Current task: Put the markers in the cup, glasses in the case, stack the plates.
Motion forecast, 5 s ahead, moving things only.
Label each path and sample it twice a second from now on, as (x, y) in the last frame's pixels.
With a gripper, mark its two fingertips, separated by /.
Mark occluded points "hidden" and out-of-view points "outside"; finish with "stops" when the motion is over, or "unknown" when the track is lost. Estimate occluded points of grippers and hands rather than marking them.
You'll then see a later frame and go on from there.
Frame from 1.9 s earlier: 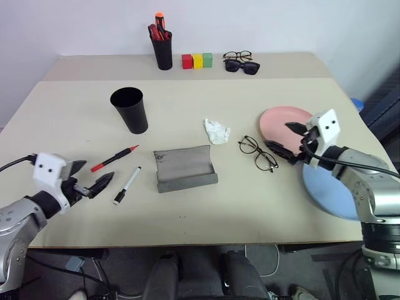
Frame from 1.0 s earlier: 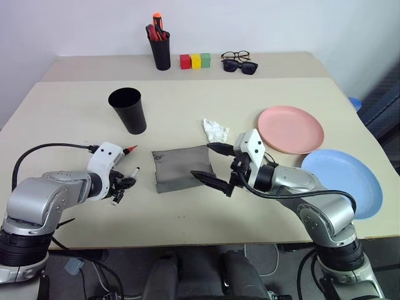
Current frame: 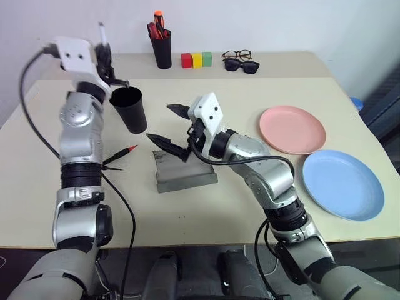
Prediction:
white marker with black cap: (106, 54) (124, 90) (123, 115) (123, 115) (123, 115) (123, 115) (123, 115) (126, 114) (129, 113) stops
red and black marker: (113, 159) (113, 159) (113, 159) (113, 159) (112, 163) (133, 67) (119, 79) (122, 92) (130, 105) stops
left gripper: (100, 44)/(108, 44) (110, 71)/(122, 72) (83, 79)/(106, 85) (107, 151)/(128, 164) (122, 151)/(126, 151) (131, 58)/(137, 59) (116, 69)/(122, 69) (137, 107)/(146, 119) (168, 153)/(179, 179) (175, 174)/(180, 184) (179, 171)/(182, 185)
right gripper: (167, 106)/(146, 134) (166, 112)/(145, 140) (160, 111)/(140, 141) (159, 112)/(141, 143) (162, 114)/(143, 144) (164, 101)/(143, 129) (167, 99)/(145, 125) (187, 105)/(167, 132) (210, 113)/(193, 141) (215, 120)/(198, 146) (226, 119)/(209, 145)

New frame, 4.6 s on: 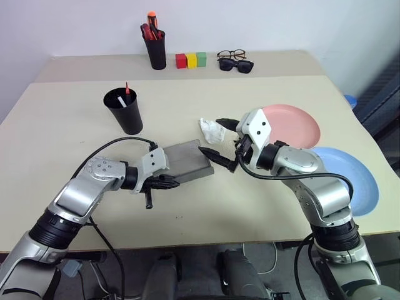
gray glasses case: (180, 164) (185, 167) (185, 167) (185, 167) (185, 167) (185, 167) (185, 167) (185, 167) (186, 168) (188, 169) (189, 170)
thin-framed round glasses: (257, 154) (257, 154) (257, 154) (257, 154) (257, 154) (255, 152) (251, 149) (200, 139) (189, 158) (187, 168) (185, 170)
left gripper: (176, 178)/(180, 184) (180, 169)/(182, 185) (163, 160)/(170, 177) (157, 161)/(167, 177) (160, 160)/(170, 175) (162, 160)/(171, 176) (162, 162)/(171, 178) (130, 157)/(143, 171) (124, 155)/(137, 168) (128, 145)/(140, 155) (148, 137)/(154, 141)
right gripper: (216, 121)/(198, 147) (229, 118)/(211, 145) (249, 138)/(234, 153) (254, 142)/(243, 155) (254, 142)/(246, 156) (253, 143)/(247, 154) (250, 143)/(247, 148) (202, 132)/(200, 134) (191, 150)/(189, 153) (191, 149)/(188, 161) (202, 135)/(197, 161)

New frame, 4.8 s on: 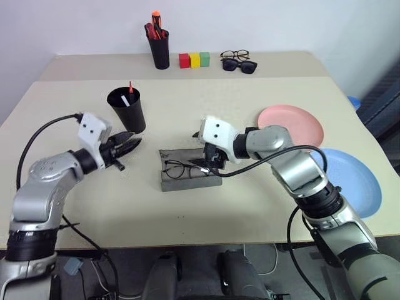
gray glasses case: (189, 169) (188, 171) (191, 178) stops
pink plate: (291, 129) (291, 129) (291, 129) (291, 123) (291, 116) (311, 127) (328, 156) (344, 184) stops
crumpled white tissue: hidden (216, 131) (216, 131) (216, 131) (216, 131) (216, 131) (216, 131) (216, 131) (239, 126) (286, 144) (336, 183)
left gripper: (134, 133)/(142, 139) (169, 142)/(173, 146) (172, 167)/(175, 172) (176, 166)/(179, 169) (181, 157)/(183, 160) (170, 155)/(172, 158) (153, 154)/(155, 157) (136, 153)/(139, 156) (161, 154)/(164, 157) (197, 159)/(199, 163) (219, 167)/(221, 171)
right gripper: (192, 136)/(188, 161) (217, 135)/(210, 161) (239, 128)/(227, 149) (255, 128)/(247, 141) (270, 129)/(267, 135) (258, 123)/(253, 131) (235, 125)/(226, 135) (211, 127)/(199, 139) (239, 128)/(233, 135) (287, 144)/(283, 149) (319, 163)/(327, 182)

